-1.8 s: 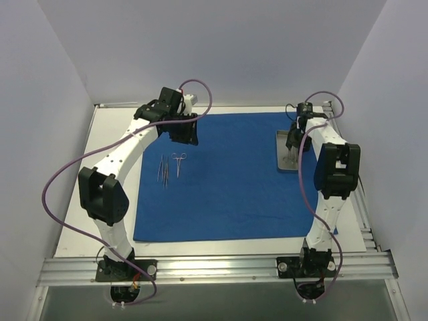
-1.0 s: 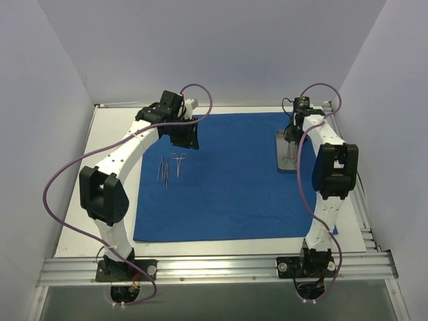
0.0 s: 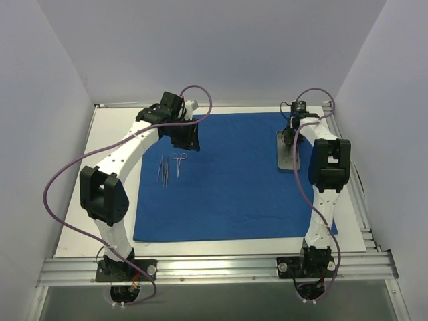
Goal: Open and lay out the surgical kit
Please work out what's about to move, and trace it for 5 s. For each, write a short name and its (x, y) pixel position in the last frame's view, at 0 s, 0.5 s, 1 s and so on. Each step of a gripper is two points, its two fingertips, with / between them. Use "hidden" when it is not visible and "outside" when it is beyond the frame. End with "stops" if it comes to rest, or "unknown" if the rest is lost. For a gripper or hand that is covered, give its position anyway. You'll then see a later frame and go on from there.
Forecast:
steel ring-handled forceps: (288, 152) (288, 151) (289, 146) (266, 145) (250, 148) (246, 150) (228, 160) (222, 178) (225, 190) (226, 193) (226, 195)
left gripper: (199, 151)/(196, 150) (206, 152)/(190, 151) (215, 151)/(197, 148) (236, 156)/(219, 152) (246, 153)/(231, 151) (245, 158)/(240, 158) (225, 170)/(222, 169) (218, 186)/(215, 184) (221, 197)/(218, 195) (223, 200)/(220, 198) (223, 201)/(221, 200)
right gripper: (288, 145)/(291, 146) (288, 146)/(291, 146) (290, 139)/(293, 140) (265, 135)/(268, 135) (248, 136)/(251, 136) (248, 138)/(252, 138) (246, 146)/(259, 145) (230, 166)/(242, 172) (227, 181)/(234, 188) (227, 187)/(232, 192) (226, 190)/(229, 194)

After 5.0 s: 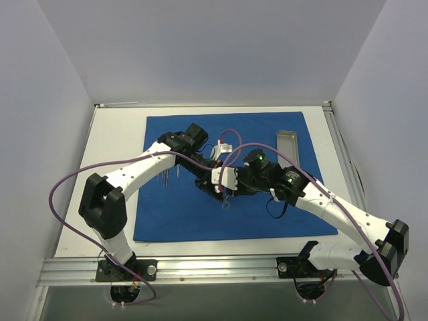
steel ring-handled forceps: (226, 195) (225, 191) (224, 187) (226, 167) (227, 140) hidden hidden hidden hidden hidden hidden
left gripper: (223, 201)/(221, 200) (226, 199)/(221, 198) (215, 174)/(202, 175) (198, 144)/(184, 148) (216, 133)/(198, 146) (221, 132)/(206, 154) (218, 141)/(207, 157) (212, 149)/(207, 154) (211, 151)/(207, 155) (210, 153)/(207, 155) (209, 155)/(207, 156)
right gripper: (226, 191)/(229, 194) (227, 191)/(229, 193) (229, 188)/(231, 190) (230, 168)/(232, 170) (229, 143)/(231, 143) (221, 144)/(224, 144) (212, 147)/(215, 147) (210, 147)/(213, 147) (207, 148)/(220, 143) (204, 150)/(227, 139) (210, 147)/(244, 136)

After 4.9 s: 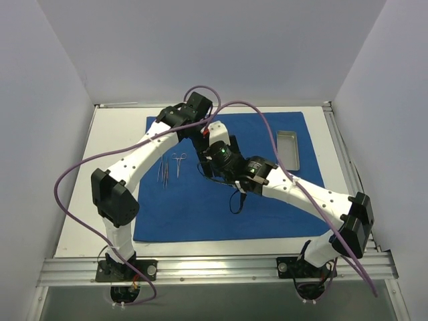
steel ring-handled forceps: hidden (207, 160) (199, 160) (190, 159) (192, 161) (194, 161) stops
left gripper: (209, 154)/(207, 156) (210, 158)/(207, 158) (201, 159)/(198, 159) (192, 159)/(189, 159) (194, 161)/(191, 161) (196, 161)/(193, 161) (197, 162)/(195, 162) (197, 163)/(194, 163) (196, 164)/(192, 164) (197, 165)/(191, 165) (198, 156)/(185, 158)
right gripper: (201, 150)/(233, 136) (244, 136)/(285, 132) (262, 133)/(306, 133) (270, 133)/(313, 135) (274, 131)/(316, 134) (274, 131)/(316, 133) (273, 131)/(316, 133) (273, 132)/(316, 134) stops

